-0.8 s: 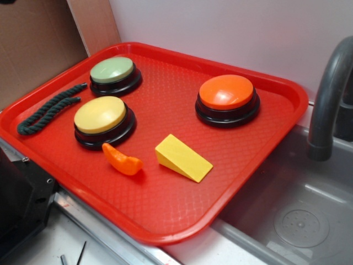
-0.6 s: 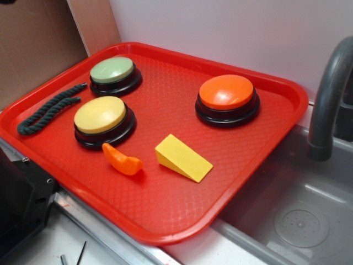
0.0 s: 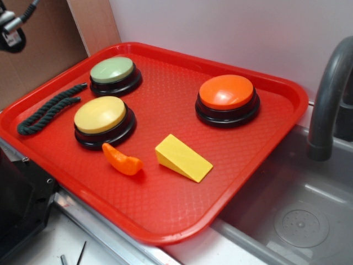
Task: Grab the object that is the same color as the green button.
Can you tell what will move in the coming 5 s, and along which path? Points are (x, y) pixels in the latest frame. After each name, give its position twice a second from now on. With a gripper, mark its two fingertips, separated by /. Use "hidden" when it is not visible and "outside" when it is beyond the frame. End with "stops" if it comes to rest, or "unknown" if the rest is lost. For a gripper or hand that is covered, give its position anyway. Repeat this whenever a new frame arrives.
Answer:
dark green rope: (50, 110) (50, 110) (50, 110) (50, 110) (53, 108) (57, 106) (55, 109) (52, 113) (49, 115) stops
robot's right gripper: outside/(17, 41) (16, 69)/(33, 79) (12, 79)/(29, 90) (11, 103)/(23, 120) (34, 116)/(43, 133) (43, 117)/(50, 129) (43, 120)/(48, 128) (25, 106)/(29, 111) (14, 83)/(19, 88) (51, 106)/(46, 125) (64, 107)/(55, 131)

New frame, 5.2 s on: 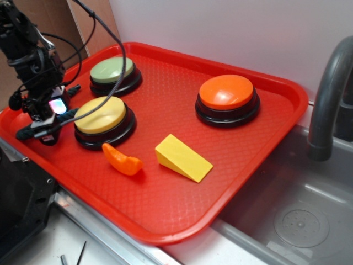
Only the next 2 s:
dark green rope: (49, 114) (48, 115) (46, 115) (35, 106) (19, 92)
robot's right gripper: (69, 112)/(60, 135) (71, 115)/(65, 133) (64, 122)/(62, 131) (56, 124)/(55, 131) (14, 79)/(16, 83)

